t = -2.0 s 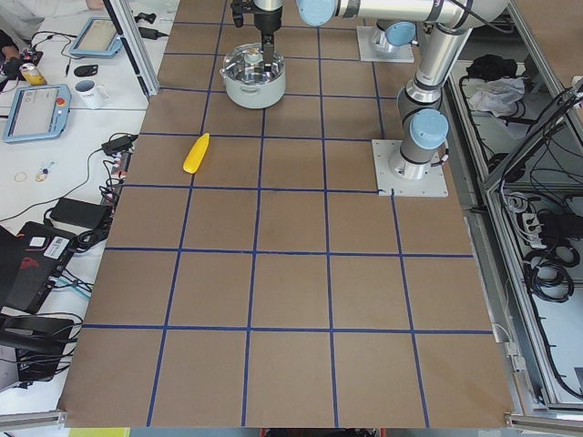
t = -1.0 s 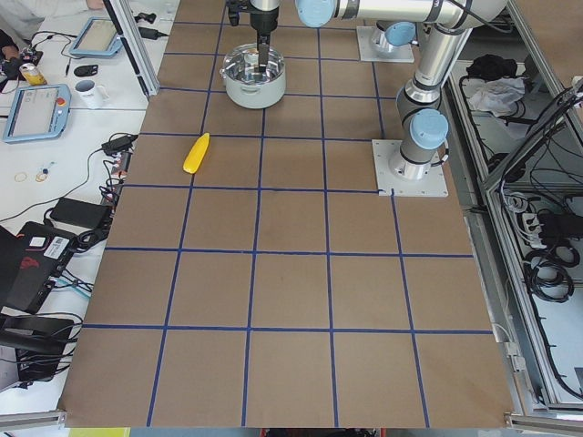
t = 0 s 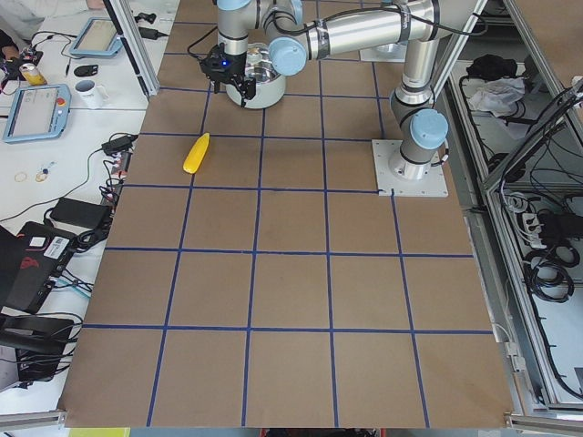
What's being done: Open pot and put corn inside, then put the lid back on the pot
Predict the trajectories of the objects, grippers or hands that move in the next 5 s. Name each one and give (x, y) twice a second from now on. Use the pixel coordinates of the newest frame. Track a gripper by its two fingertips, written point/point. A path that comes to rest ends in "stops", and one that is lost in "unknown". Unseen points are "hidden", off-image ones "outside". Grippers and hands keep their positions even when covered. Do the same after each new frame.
yellow corn cob: (197, 153) (197, 153) (197, 153) (197, 153) (197, 153) (197, 153) (196, 152) (194, 145) (192, 138) (208, 104) (226, 69)
glass pot lid: (253, 63) (253, 63) (253, 63) (253, 61) (253, 57) (259, 27) (264, 0) hidden hidden hidden hidden
right gripper: (217, 92)/(243, 106) (205, 114)/(231, 126) (194, 136)/(219, 146) (190, 142)/(216, 151) (187, 149)/(213, 155) (188, 150)/(209, 155) (189, 151)/(205, 155) (188, 144)/(203, 147) (186, 136)/(201, 140) (202, 102)/(217, 105) (219, 66)/(234, 69)
left gripper: (249, 33)/(248, 45) (249, 42)/(248, 53) (250, 50)/(249, 60) (250, 50)/(249, 58) (251, 50)/(250, 56) outside outside outside outside outside outside

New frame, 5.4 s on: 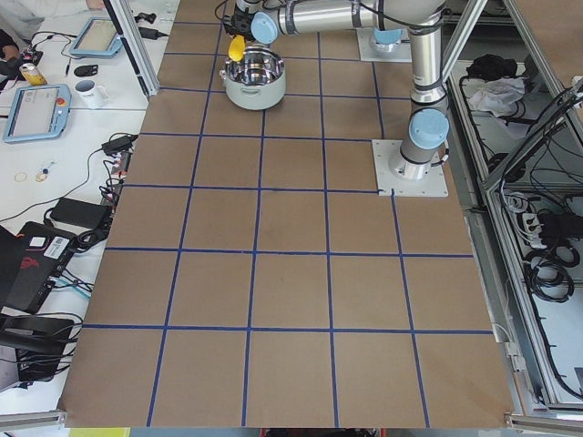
yellow corn cob: (239, 43) (246, 55) (253, 67) (254, 70) (255, 73) stops
glass pot lid: hidden hidden hidden hidden hidden hidden hidden (242, 42) (246, 51) (251, 61) (251, 60)
right gripper: (232, 39)/(246, 42) (239, 52)/(253, 54) (246, 64)/(260, 66) (239, 66)/(252, 72) (233, 68)/(243, 78) (229, 70)/(237, 84) (243, 72)/(251, 88) (257, 74)/(264, 91) (263, 70)/(267, 87) (266, 65)/(267, 82) (272, 64)/(273, 80)
left gripper: outside outside outside outside outside outside outside (240, 32)/(239, 37) (244, 40)/(243, 46) (248, 50)/(248, 56) (247, 50)/(246, 56)

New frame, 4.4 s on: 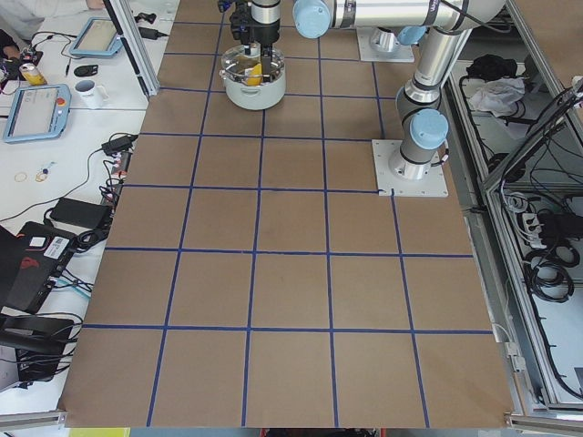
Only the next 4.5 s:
right gripper: (265, 66)/(266, 82) (270, 64)/(272, 80) (276, 65)/(278, 80) (281, 67)/(282, 84) stops

